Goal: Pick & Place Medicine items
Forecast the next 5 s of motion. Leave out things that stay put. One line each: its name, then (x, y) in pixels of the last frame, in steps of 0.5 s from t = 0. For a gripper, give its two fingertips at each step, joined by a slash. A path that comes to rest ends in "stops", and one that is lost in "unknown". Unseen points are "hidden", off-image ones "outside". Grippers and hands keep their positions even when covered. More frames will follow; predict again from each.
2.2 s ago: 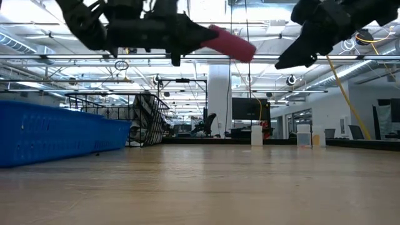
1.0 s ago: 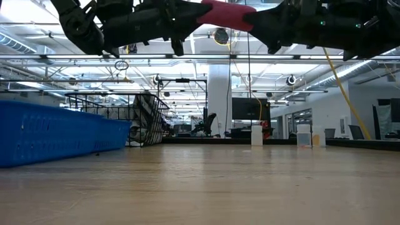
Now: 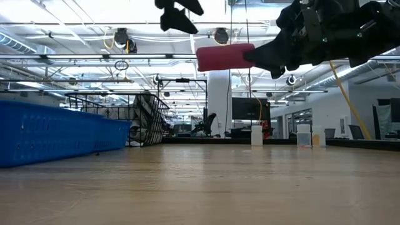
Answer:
pink bandage roll: (226, 57) (226, 59) (226, 59) (209, 54) (127, 50) (97, 101) (101, 113) (104, 117) (106, 119) stops
robot's left gripper: (196, 35)/(200, 16) (226, 64)/(227, 51) (227, 63)/(228, 56) (210, 51)/(211, 48) (133, 52)/(136, 51) (98, 103)/(104, 101) (102, 118)/(109, 117) (104, 123)/(117, 120) (106, 107)/(125, 101) (122, 22)/(128, 5) (128, 35)/(134, 24)
robot's right gripper: (242, 65)/(242, 67) (243, 67)/(242, 69) (243, 69)/(242, 70) (246, 62)/(245, 66) (255, 66)/(253, 70) (255, 66)/(253, 70) (255, 65)/(253, 69) (255, 66)/(253, 70) (255, 67)/(254, 71) (277, 66)/(275, 69) (284, 83)/(285, 84)

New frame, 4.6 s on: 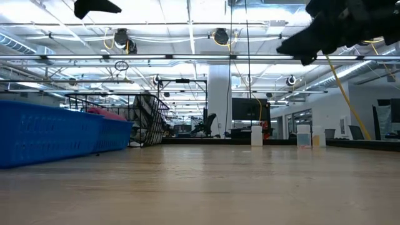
clear pill bottle with white cap: (304, 136) (304, 136) (304, 136) (304, 136) (303, 136) (299, 136) (295, 134) (290, 130) (281, 117) (272, 105) (266, 95)
robot's left gripper: (124, 13)/outside (125, 44)/(132, 33) (121, 55)/(129, 46) (124, 52)/(132, 44) (130, 57)/(138, 50) (130, 56)/(138, 49) (131, 56)/(139, 49) (132, 52)/(141, 44) (137, 53)/(146, 41) (196, 66)/(203, 50) (258, 74)/(268, 62)
robot's right gripper: (280, 54)/(277, 58) (292, 99)/(294, 98) (319, 144)/(329, 142) (313, 146)/(323, 144) (300, 147)/(310, 146) (294, 148)/(304, 146) (295, 151)/(300, 150) (283, 146)/(287, 146) (259, 120)/(257, 123) (261, 115)/(257, 118) (262, 117)/(258, 120)

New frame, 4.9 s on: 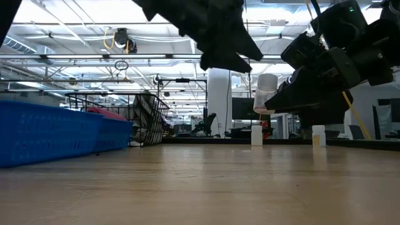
clear pill bottle with white cap: (266, 94) (266, 95) (266, 96) (266, 96) (243, 84) (205, 66) (124, 64) (64, 78) (51, 107) (49, 111) hidden
robot's left gripper: (252, 70)/(261, 57) (264, 82)/(275, 72) (264, 84)/(275, 72) (266, 88)/(277, 75) (271, 91)/(278, 84) (218, 62)/(224, 58) (124, 52)/(129, 43) (67, 81)/(69, 71) (58, 100)/(57, 94) (60, 99)/(59, 93) (56, 124)/(55, 121)
robot's right gripper: (262, 117)/(258, 120) (262, 118)/(258, 120) (262, 118)/(258, 120) (262, 118)/(258, 120) (264, 122)/(260, 124) (265, 121)/(259, 124) (258, 114)/(254, 116) (243, 87)/(241, 90) stops

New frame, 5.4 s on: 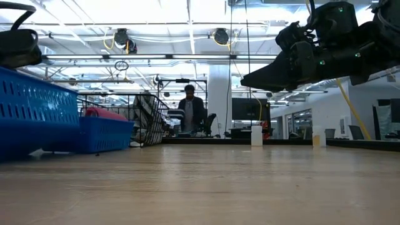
blue plastic basket: (36, 114) (37, 115) (38, 117) (38, 116) (39, 123) (41, 133) stops
robot's left gripper: (46, 135)/(46, 131) (41, 141)/(42, 136) (45, 141)/(48, 136) (47, 147)/(51, 141) (46, 147)/(49, 140) (58, 128)/(60, 121) (91, 36)/(86, 17) outside (87, 17)/(82, 4) (88, 21)/(85, 10) (89, 25)/(86, 15)
robot's right gripper: (242, 88)/(241, 90) (242, 88)/(241, 90) (242, 88)/(241, 90) (242, 88)/(241, 90) (242, 88)/(241, 90) (242, 88)/(241, 90) (243, 83)/(242, 86) (286, 93)/(292, 93) (317, 126)/(330, 124) (322, 141)/(336, 139) (315, 144)/(329, 141)

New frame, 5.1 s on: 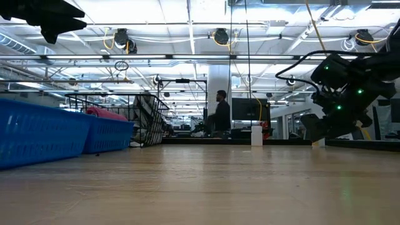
white bottle with yellow label: (318, 136) (316, 136) (286, 136) (265, 136) (250, 130) (242, 118) (235, 105) (232, 96) (235, 94) stops
robot's left gripper: (89, 25)/(86, 15) (89, 26)/(86, 16) (89, 24)/(86, 14) (93, 28)/(91, 18) (115, 39)/(115, 30) (141, 38)/(142, 28) (174, 54)/(176, 43) (212, 48)/(214, 37) (228, 53)/(231, 44) (244, 76)/(247, 71) (242, 84)/(248, 76)
robot's right gripper: (313, 144)/(327, 142) (312, 146)/(322, 144) (285, 145)/(290, 145) (272, 146)/(271, 145) (242, 152)/(238, 150) (242, 152)/(237, 150) (236, 146)/(232, 144) (230, 99)/(227, 99) (233, 111)/(231, 110) (234, 113)/(232, 111) (235, 114)/(232, 112)

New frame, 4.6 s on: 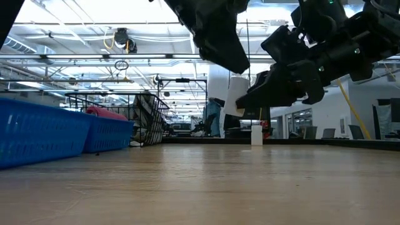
white bottle with yellow label: (237, 96) (237, 96) (237, 97) (227, 89) (170, 60) (69, 76) (61, 107) (63, 115) (62, 124) hidden hidden
robot's left gripper: (243, 74)/(247, 68) (241, 88)/(247, 81) (241, 91)/(245, 86) (239, 81)/(242, 78) (177, 52)/(179, 46) (84, 68)/(80, 58) (75, 98)/(72, 90) (76, 106)/(71, 99) (74, 120)/(68, 116) (73, 125)/(66, 121) (77, 107)/(69, 98)

